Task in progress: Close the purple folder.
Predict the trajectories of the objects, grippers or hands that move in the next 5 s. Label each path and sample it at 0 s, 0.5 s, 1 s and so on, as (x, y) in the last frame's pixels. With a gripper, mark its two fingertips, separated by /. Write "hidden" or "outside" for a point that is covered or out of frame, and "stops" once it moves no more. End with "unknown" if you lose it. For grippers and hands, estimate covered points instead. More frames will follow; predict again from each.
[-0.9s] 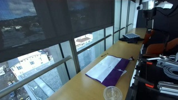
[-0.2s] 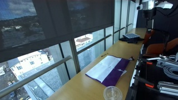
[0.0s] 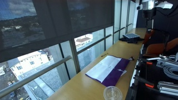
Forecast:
gripper: (148, 29)/(149, 33) (132, 34)/(131, 36) (120, 40)/(117, 40) (119, 47)/(115, 48) (121, 52)/(118, 53) (123, 54)/(120, 54) (124, 56)/(123, 56) (124, 58)/(123, 59) (123, 59)/(122, 60) (122, 60)/(121, 60) (120, 61)/(119, 62)

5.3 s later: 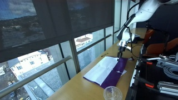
purple folder: (107, 71) (107, 67) (111, 60) (114, 57) (112, 56) (111, 57) (110, 58) (109, 60) (109, 62) (109, 66) (110, 67)
gripper: (119, 61)/(118, 61) (115, 53)/(115, 53) (115, 44)/(115, 44) (115, 42)/(115, 42) (114, 44)/(114, 45) (113, 44)/(113, 44) (112, 45)/(112, 45) (112, 47)/(112, 48) (109, 47)/(110, 51) (116, 48)/(117, 54) (122, 51)/(121, 56)

